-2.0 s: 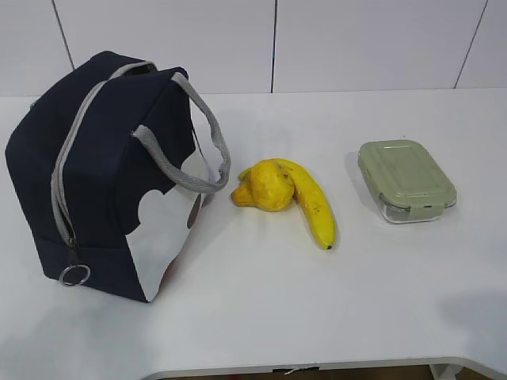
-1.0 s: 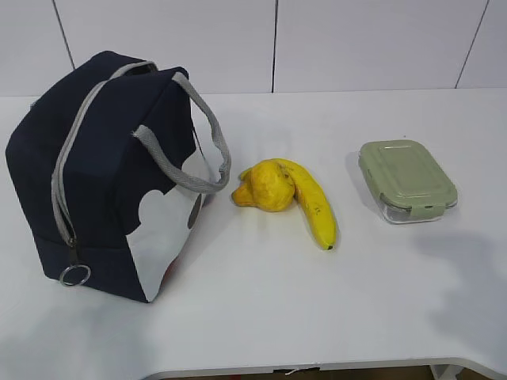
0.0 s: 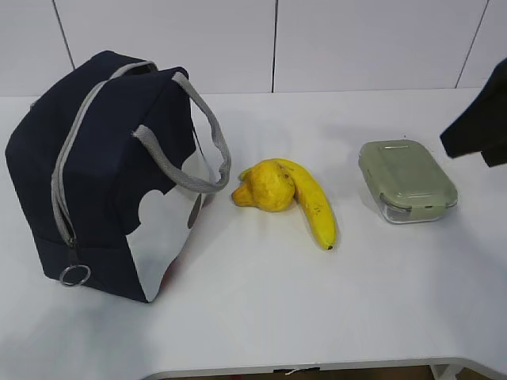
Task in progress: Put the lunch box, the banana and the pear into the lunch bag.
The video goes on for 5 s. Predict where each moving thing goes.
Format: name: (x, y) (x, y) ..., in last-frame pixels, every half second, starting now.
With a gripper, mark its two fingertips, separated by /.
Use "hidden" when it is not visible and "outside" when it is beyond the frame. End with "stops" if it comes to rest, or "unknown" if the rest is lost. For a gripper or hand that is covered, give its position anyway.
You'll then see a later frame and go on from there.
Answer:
green-lidded lunch box: (407, 180) (407, 180) (407, 180) (407, 180) (407, 180) (408, 180) (402, 179) (394, 177) (387, 176) (384, 175) (382, 175)
robot's right gripper: (446, 145)/(481, 153) (455, 131)/(484, 148) (448, 131)/(475, 146) (456, 144)/(484, 154) (446, 155)/(473, 166) (435, 156)/(460, 167) (420, 171)/(442, 183) (408, 169)/(428, 182) (401, 167)/(420, 181) (398, 167)/(418, 183) (394, 160)/(413, 176)

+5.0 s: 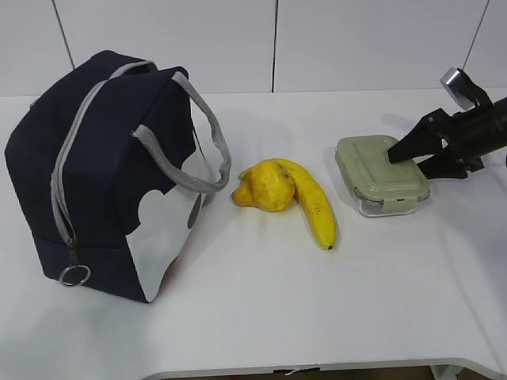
green-lidded lunch box: (382, 175) (379, 175) (377, 175) (374, 175) (370, 175) (369, 175) (369, 175) (368, 175) (368, 174) (369, 172) (368, 166)
robot's right gripper: (394, 160)/(413, 176) (390, 161)/(408, 176) (381, 164)/(398, 179) (382, 164)/(396, 177) (381, 163)/(393, 175) (381, 163)/(393, 175) (381, 163)/(392, 174) (381, 163)/(392, 175) (381, 162)/(392, 175) (385, 157)/(397, 170) (373, 158)/(385, 169)

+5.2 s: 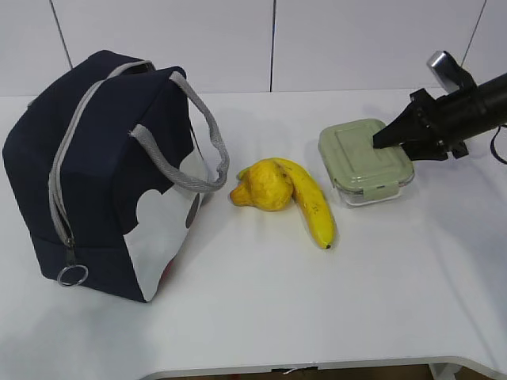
green-lidded lunch box: (366, 161) (371, 114) (336, 63) (273, 49) (222, 40) (190, 37) (164, 38) (135, 49) (142, 100) (132, 137) (121, 174)
navy lunch bag: (107, 176) (107, 176) (107, 176) (107, 176) (109, 176) (115, 176) (115, 177) (113, 179) (87, 164) (83, 167) (89, 175)
robot's left gripper: outside outside outside outside (6, 121)/(30, 120) (33, 127)/(52, 124) (40, 125)/(58, 120) (55, 142)/(57, 141) (35, 102)/(35, 102) (63, 99)/(63, 99) (121, 131)/(121, 131)
robot's right gripper: (377, 143)/(391, 155) (385, 95)/(399, 109) (348, 39)/(361, 59) (277, 17)/(290, 44) (234, 7)/(248, 38) outside/(226, 33) outside/(211, 31) (168, 6)/(186, 40) (165, 73)/(184, 99) (159, 117)/(176, 139) (134, 145)/(152, 164)

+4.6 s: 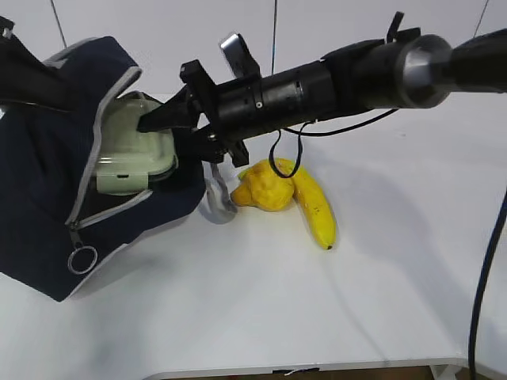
green-lidded lunch box: (127, 146) (119, 184) (120, 195) (117, 201) (111, 200) stops
navy lunch bag: (84, 169) (91, 177) (93, 179) (92, 181) (89, 181) (84, 179) stops
robot's left gripper: (76, 102)/(76, 102) (128, 138)/(128, 138) (133, 153)/(134, 153) (129, 160)/(129, 160) (109, 155)/(109, 155) (84, 151)/(84, 151) (81, 157)/(81, 157) stops
robot's right gripper: (145, 125)/(163, 147) (136, 156)/(154, 174) (142, 177)/(160, 192) (134, 175)/(156, 195) (135, 173)/(160, 183) (179, 138)/(208, 139) (255, 106)/(289, 100) (313, 143)/(345, 128) (302, 179)/(334, 168) (300, 195)/(332, 184) (300, 206)/(330, 194)

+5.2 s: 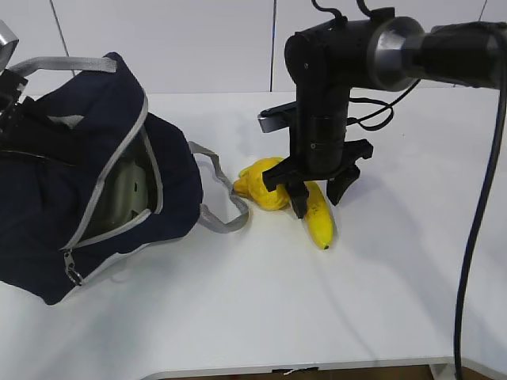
green-lidded lunch box: (108, 199) (108, 199) (108, 199) (108, 199) (112, 199) (113, 199) (114, 199) (116, 199) (111, 198) (100, 197) (91, 196)
yellow banana: (305, 194) (305, 189) (300, 163) (289, 125) (230, 129) (180, 144) (130, 157) (104, 172) (83, 176) (72, 177) (63, 177)
navy lunch bag: (84, 180) (84, 180) (84, 180) (84, 179) (85, 174) (84, 170) (84, 170) (86, 171) (82, 173) (73, 171) (66, 170)
robot's left gripper: (79, 160)/(79, 160) (79, 160)/(79, 160) (79, 160)/(79, 160) (82, 153)/(82, 153) (95, 127)/(95, 127) (97, 114)/(97, 114) (99, 116)/(99, 116) (99, 117)/(99, 117) (96, 126)/(96, 126) (51, 130)/(51, 130) (28, 127)/(28, 127)
robot's right gripper: (300, 212)/(330, 200) (305, 211)/(324, 204) (302, 182)/(320, 174) (298, 140)/(318, 134) (236, 149)/(257, 151) (185, 165)/(207, 170) (126, 162)/(147, 173) (106, 154)/(138, 172) (109, 146)/(145, 161) (156, 120)/(192, 122) (223, 109)/(258, 102)

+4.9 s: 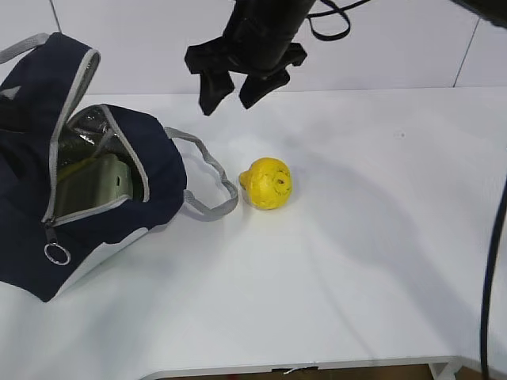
yellow pear: (267, 184) (267, 184) (267, 184) (267, 184) (267, 184) (267, 184) (268, 184) (268, 184) (269, 186) (267, 176) (262, 139)
robot's left gripper: (28, 127)/(28, 127) (28, 127)/(28, 127) (26, 132)/(26, 132) (25, 134)/(25, 134) (24, 137)/(24, 137) stops
robot's right gripper: (211, 109)/(245, 104) (245, 133)/(279, 122) (252, 145)/(278, 126) (254, 145)/(279, 125) (239, 155)/(265, 137) (248, 151)/(274, 131) (252, 168)/(285, 145) (250, 181)/(281, 160) (250, 188)/(277, 171) (247, 180)/(275, 164) (197, 102)/(234, 101)

